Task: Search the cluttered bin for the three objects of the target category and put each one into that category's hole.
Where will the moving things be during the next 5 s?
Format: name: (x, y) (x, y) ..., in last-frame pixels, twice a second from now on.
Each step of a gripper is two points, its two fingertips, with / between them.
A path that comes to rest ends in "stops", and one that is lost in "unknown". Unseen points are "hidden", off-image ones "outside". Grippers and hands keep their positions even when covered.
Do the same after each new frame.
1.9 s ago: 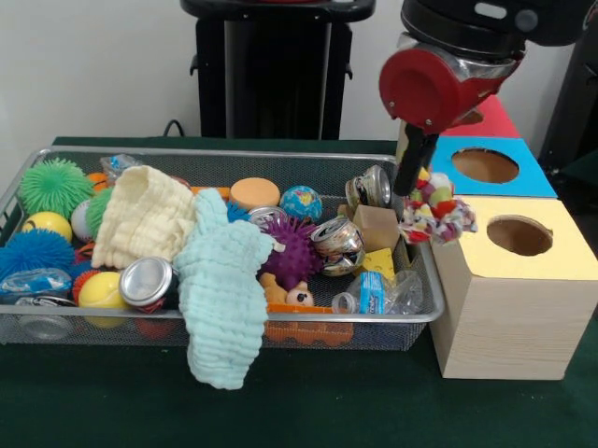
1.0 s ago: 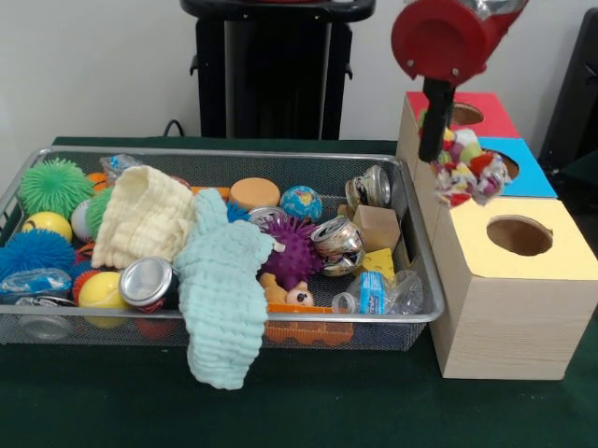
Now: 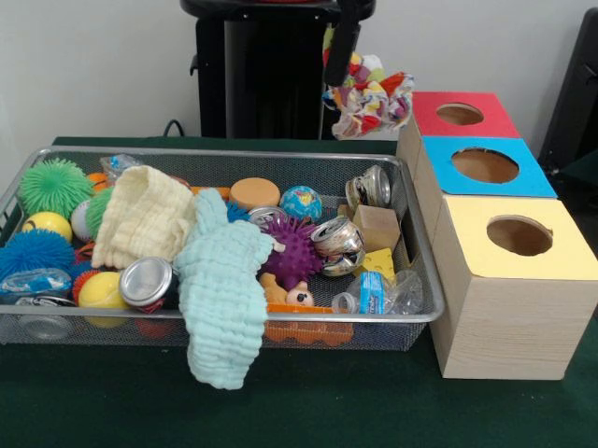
crumpled multicoloured paper: (367, 94) (323, 76) (353, 73) (412, 84) (499, 144) (562, 189) (576, 214) (562, 229) (564, 230) (583, 223) (548, 220)
gripper: (329, 74)/(329, 74) (286, 50)/(286, 50) (296, 35)/(296, 35) (384, 62)/(384, 62) (470, 117)/(470, 117) (538, 164)/(538, 164) (553, 192)/(553, 192) (539, 208)/(539, 208) (540, 209)/(540, 209) (561, 205)/(561, 205) (526, 202)/(526, 202)

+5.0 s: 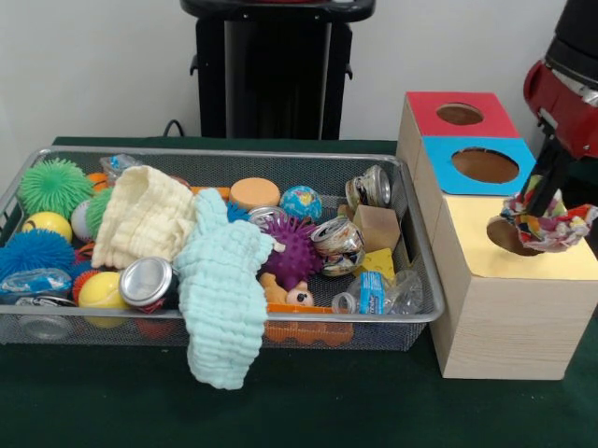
crumpled multicoloured paper: (548, 220) (528, 233) (523, 240) (531, 238) (528, 239) (527, 239) (527, 239) (528, 239) (530, 239) (534, 237) (533, 235)
gripper: (525, 202)/(525, 202) (492, 217)/(492, 217) (499, 231)/(499, 231) (508, 235)/(508, 235) (498, 249)/(498, 249) (499, 250)/(499, 250) (500, 250)/(500, 250) (500, 249)/(500, 249) (501, 249)/(501, 249) (505, 246)/(505, 246) (496, 238)/(496, 238)

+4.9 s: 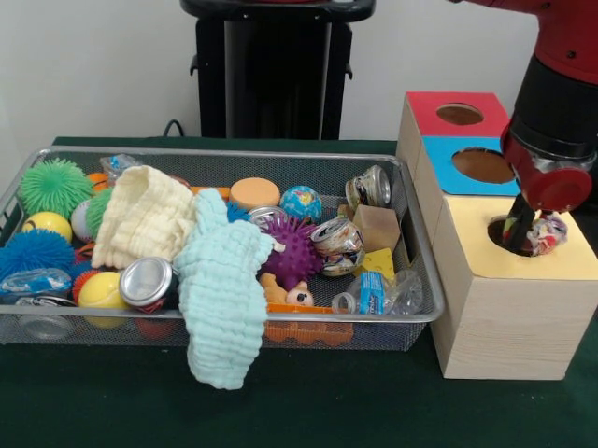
crumpled multicoloured paper: (534, 234) (526, 238) hidden hidden hidden hidden hidden hidden hidden hidden (520, 232)
gripper: (502, 239)/(502, 239) (489, 245)/(489, 245) (484, 269)/(484, 269) (490, 285)/(488, 282) (494, 289)/(484, 270) (494, 289)/(484, 270) (489, 280)/(489, 280) (489, 280)/(489, 280) (489, 279)/(489, 279) (490, 275)/(490, 275) (495, 228)/(495, 228)

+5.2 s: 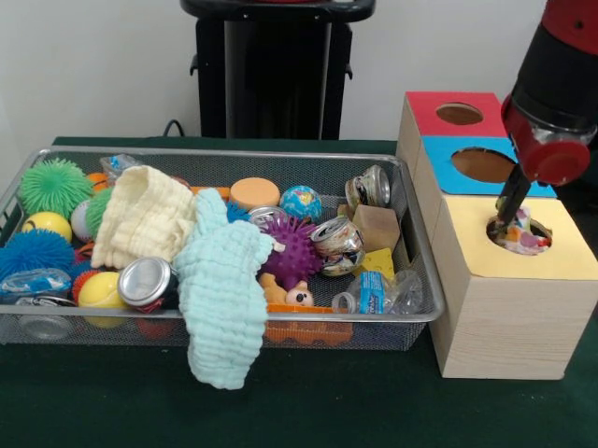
crumpled multicoloured paper: (520, 232) (525, 219) (523, 223) stops
gripper: (497, 209)/(497, 209) (495, 185)/(495, 185) (487, 208)/(477, 182) (470, 234)/(461, 208) (470, 244)/(459, 217) (486, 231)/(474, 204) (496, 211)/(483, 186) (504, 201)/(491, 176) (587, 191)/(568, 167) (583, 179)/(583, 179) (551, 169)/(551, 169)

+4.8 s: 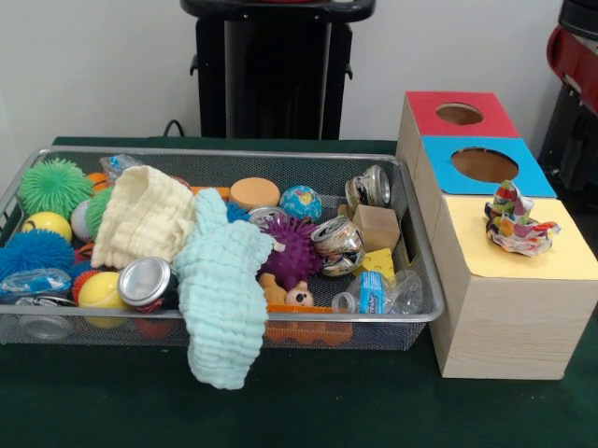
gripper: (570, 180)/(570, 180) (544, 163)/(544, 163) (544, 149)/(544, 149) (547, 137)/(547, 137) (530, 120)/(530, 120) (505, 118)/(505, 118) (472, 159)/(472, 159) (466, 193)/(466, 193) (486, 203)/(486, 203) (491, 205)/(491, 205) (499, 205)/(499, 205)

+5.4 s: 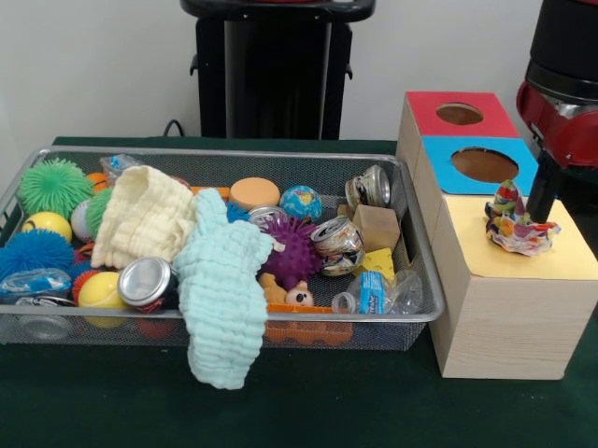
crumpled multicoloured paper: (520, 224) (519, 224) (515, 225) (508, 223) (514, 258) (497, 358) (519, 420) stops
gripper: (528, 212)/(528, 212) (526, 223)/(526, 223) (520, 229)/(520, 229) (511, 255)/(511, 255) (531, 300)/(531, 300) (530, 363)/(530, 363) (540, 392)/(518, 364) (538, 405)/(516, 377) (534, 419)/(512, 391) (533, 420)/(511, 391) (530, 422)/(509, 394)

